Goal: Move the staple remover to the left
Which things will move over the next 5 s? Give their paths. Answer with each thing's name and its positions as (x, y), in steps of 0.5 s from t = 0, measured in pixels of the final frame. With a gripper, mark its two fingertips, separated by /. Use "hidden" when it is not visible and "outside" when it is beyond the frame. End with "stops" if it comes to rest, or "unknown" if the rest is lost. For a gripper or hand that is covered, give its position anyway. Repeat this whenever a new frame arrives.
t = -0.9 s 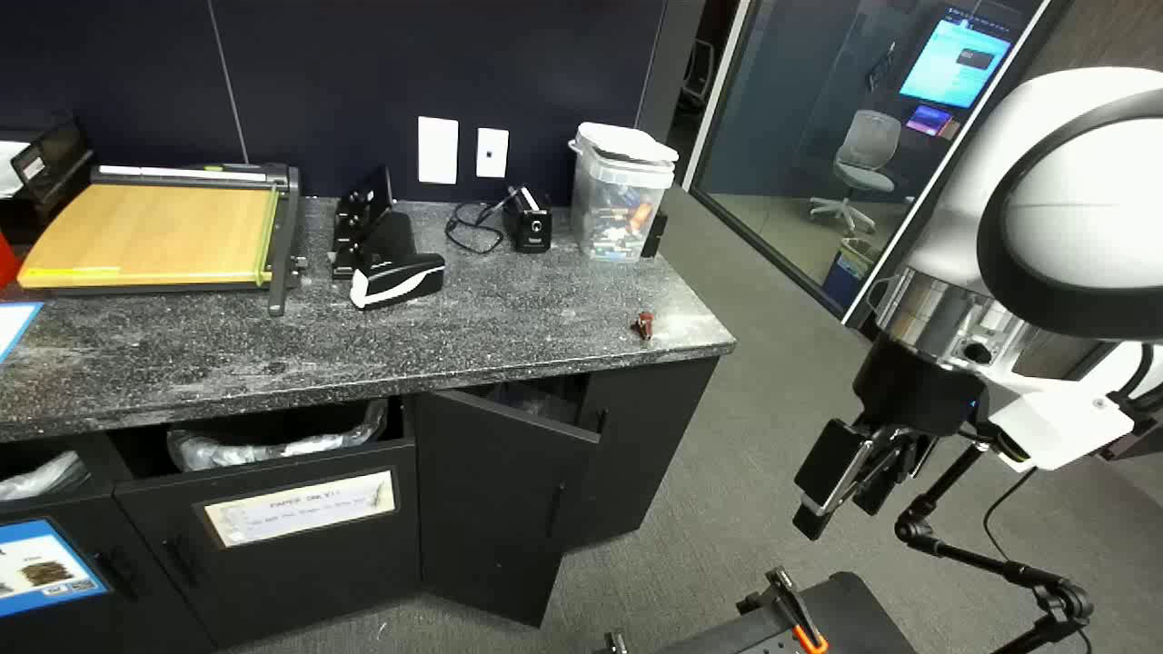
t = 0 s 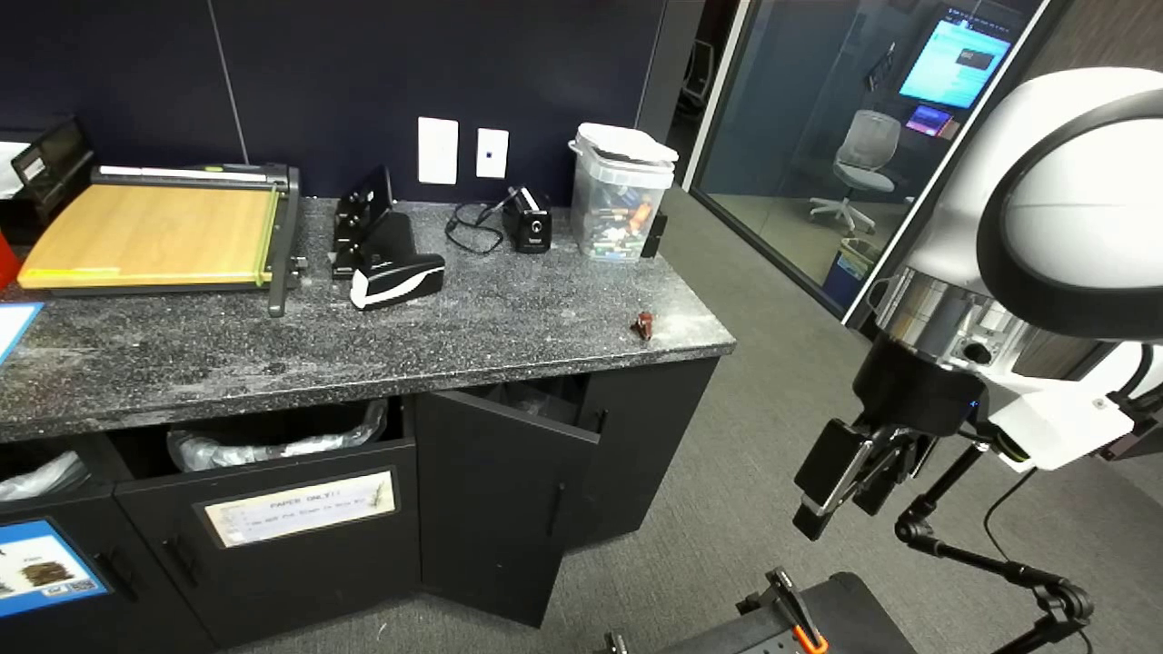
red staple remover: (643, 327) (643, 327) (643, 327) (643, 327) (643, 327) (643, 327) (643, 327) (643, 327) (643, 327) (645, 321) (613, 308)
gripper: (865, 506)/(811, 528) (809, 409)/(748, 419) (739, 294)/(680, 291) (716, 246)/(664, 238) (697, 262)/(650, 253) (678, 296)/(634, 287) (667, 313)/(624, 304) (670, 325)/(628, 317) (667, 333)/(640, 329) (661, 336)/(654, 336) (629, 303)/(620, 303)

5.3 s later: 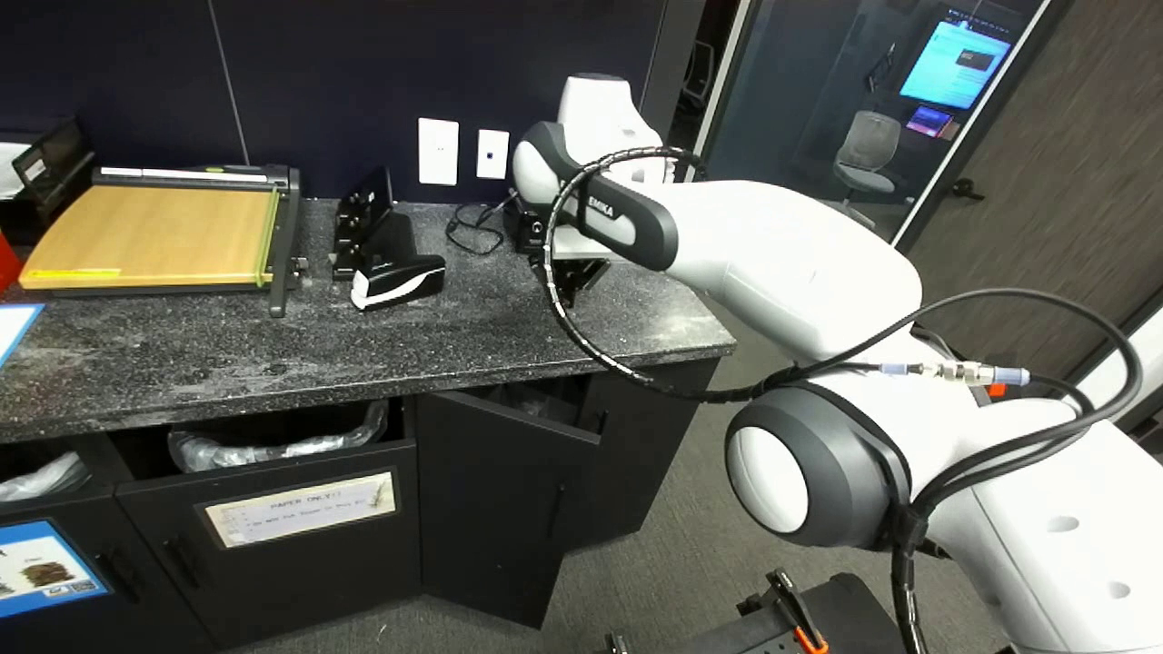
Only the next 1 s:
red staple remover: (567, 298) (529, 338) (545, 351)
gripper: (574, 303)/(565, 303) (536, 352)/(527, 354) (551, 355)/(542, 357)

